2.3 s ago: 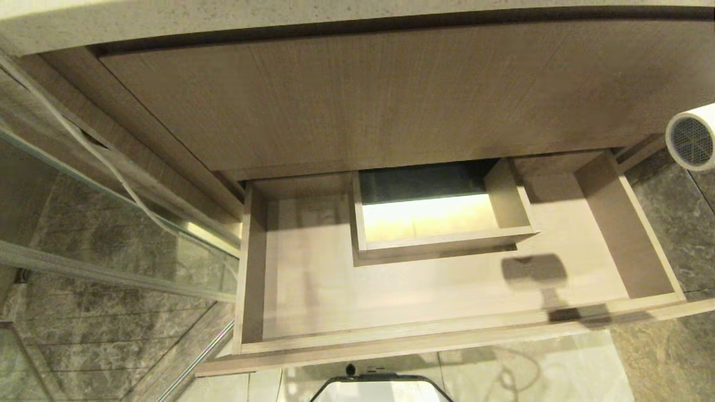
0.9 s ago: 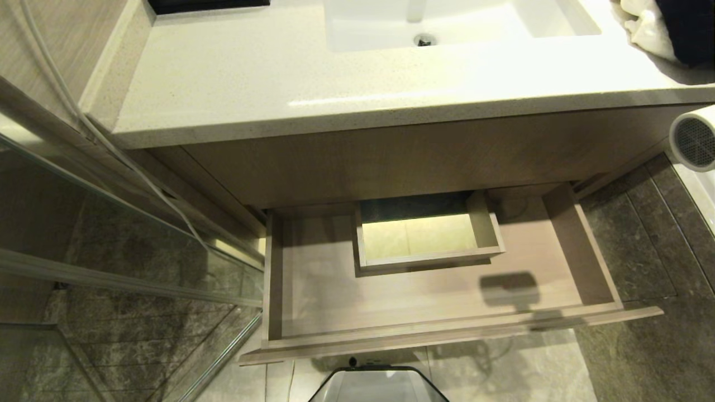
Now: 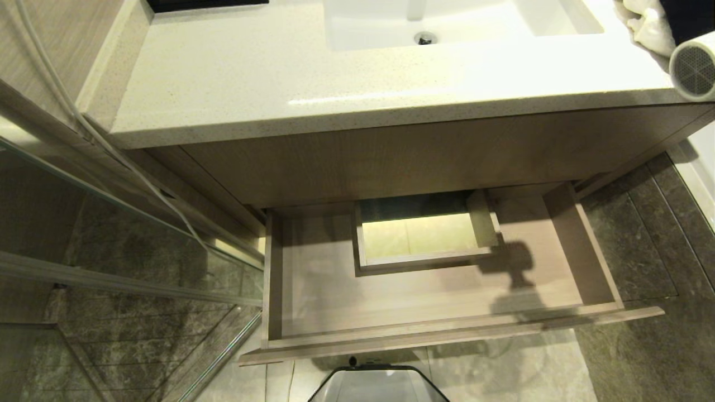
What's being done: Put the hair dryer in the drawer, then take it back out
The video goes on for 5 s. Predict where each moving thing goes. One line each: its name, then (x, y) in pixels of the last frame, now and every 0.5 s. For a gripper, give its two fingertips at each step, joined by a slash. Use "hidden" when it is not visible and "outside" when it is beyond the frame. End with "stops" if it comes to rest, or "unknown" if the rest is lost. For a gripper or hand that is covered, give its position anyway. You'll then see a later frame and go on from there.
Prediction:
white hair dryer with cord: (698, 69) (657, 33) (608, 37) (562, 34) (546, 37) (547, 40) (554, 47) stops
robot's right gripper: outside (693, 43)/outside (608, 41)/(635, 22) (554, 41)/(576, 22) (534, 57)/(559, 36) (539, 56)/(581, 21) (578, 44)/outside (614, 31)/outside (710, 44)/(713, 42) outside outside

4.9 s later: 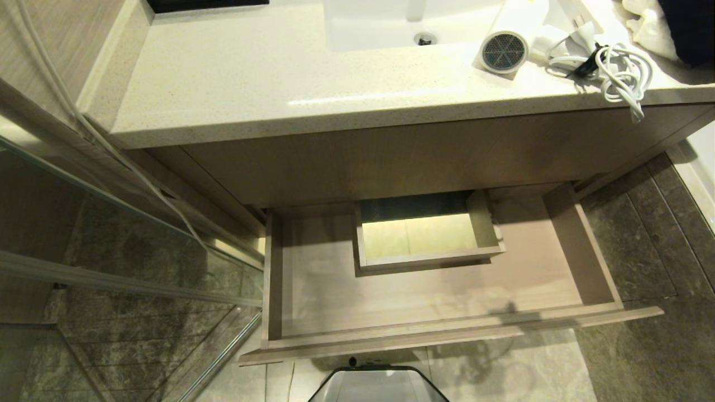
white hair dryer with cord: (554, 47) (554, 47) (554, 47) (554, 47) (574, 22) hidden hidden hidden hidden hidden hidden
light wooden drawer: (436, 276) (436, 276) (436, 276) (436, 276) (439, 273) (445, 270) (451, 267) (454, 256) (456, 248) stops

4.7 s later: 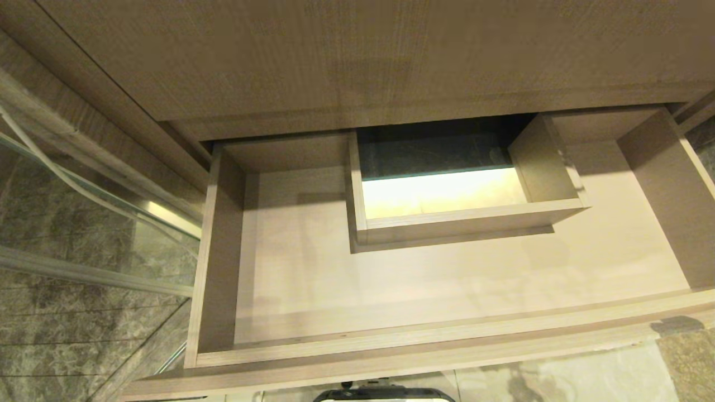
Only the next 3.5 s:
light wooden drawer: (456, 248) (455, 244) (450, 212) (441, 159) (436, 146) stops
robot's right gripper: outside outside (675, 254)/(677, 253) (664, 169)/(666, 169) (693, 214)/(696, 214) outside outside outside

